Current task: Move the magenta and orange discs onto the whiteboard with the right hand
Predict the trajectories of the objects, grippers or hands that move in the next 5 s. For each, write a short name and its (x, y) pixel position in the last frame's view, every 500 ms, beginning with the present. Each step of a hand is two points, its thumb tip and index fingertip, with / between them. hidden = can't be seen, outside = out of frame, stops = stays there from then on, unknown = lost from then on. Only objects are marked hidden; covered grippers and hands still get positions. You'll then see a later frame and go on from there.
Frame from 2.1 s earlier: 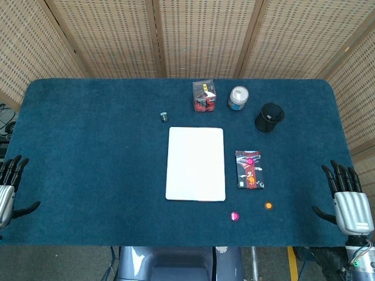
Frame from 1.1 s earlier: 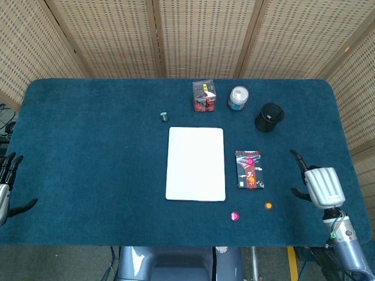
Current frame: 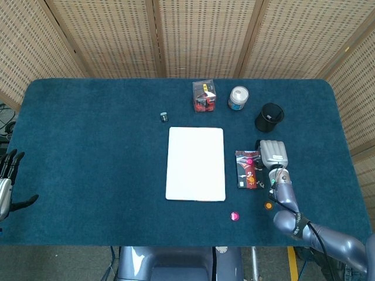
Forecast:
magenta disc: (250, 161) (250, 161) (250, 161) (250, 161) (248, 162) (235, 159) (199, 164) (187, 168) stops
right robot hand: (255, 164)/(256, 150) (246, 167)/(245, 152) (244, 167)/(244, 154) (248, 167)/(248, 156) (247, 166)/(247, 156) (235, 165)/(236, 154) (200, 170)/(198, 158) (204, 173)/(201, 155) (239, 180)/(236, 161) (251, 184)/(248, 169) (251, 186)/(247, 173)

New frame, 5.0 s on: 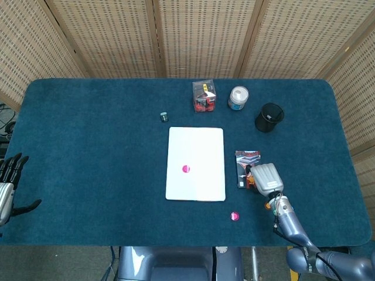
orange disc: (251, 180) (251, 180) (251, 180) (248, 180) (222, 179) (193, 186) (186, 191) stops
right robot hand: (251, 186)/(247, 173) (251, 185)/(247, 174) (251, 185)/(248, 174) (248, 185)/(246, 174) (223, 185)/(220, 174) (194, 191)/(190, 179) (203, 198)/(198, 181) (240, 203)/(236, 184) (258, 207)/(255, 190) (263, 211)/(260, 194) (266, 210)/(263, 197)

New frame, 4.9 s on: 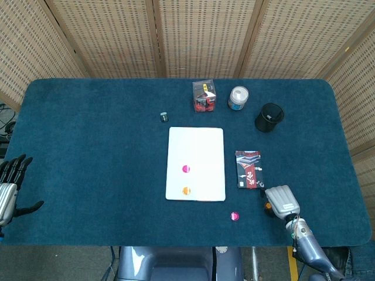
orange disc: (268, 205) (268, 205) (268, 205) (268, 205) (267, 205) (243, 194) hidden hidden hidden (209, 184) (209, 184)
right robot hand: (265, 210)/(262, 197) (268, 211)/(265, 199) (268, 211)/(265, 200) (267, 211)/(265, 200) (266, 210)/(265, 199) (243, 201)/(239, 189) (212, 194)/(209, 183) (208, 191)/(205, 179) (213, 198)/(207, 183) (231, 219)/(224, 202) (238, 221)/(232, 207)

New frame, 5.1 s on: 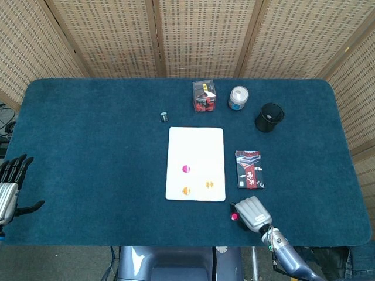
magenta disc: (234, 216) (234, 216) (235, 215) (234, 216) (234, 216) (233, 216) (222, 198) (206, 168) (200, 157) hidden hidden
left robot hand: (44, 201)/(33, 157) (44, 201)/(33, 157) (45, 201)/(34, 158) (45, 201)/(33, 158) (44, 201)/(33, 157) (44, 201)/(33, 157) (44, 201)/(32, 157) (41, 198)/(29, 155) (39, 196)/(26, 153) stops
right robot hand: (238, 221)/(233, 207) (238, 220)/(234, 210) (237, 220)/(233, 209) (237, 221)/(232, 210) (236, 221)/(231, 210) (235, 221)/(230, 210) (224, 204)/(219, 192) (207, 174)/(203, 162) (200, 164)/(197, 151) (201, 166)/(197, 153) (202, 167)/(198, 154)

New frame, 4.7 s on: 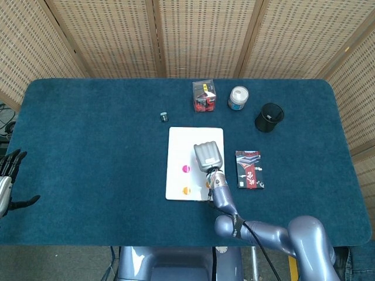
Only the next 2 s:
right robot hand: (202, 166)/(197, 154) (203, 167)/(198, 154) (203, 168)/(198, 151) (203, 168)/(197, 147) (204, 169)/(196, 146)

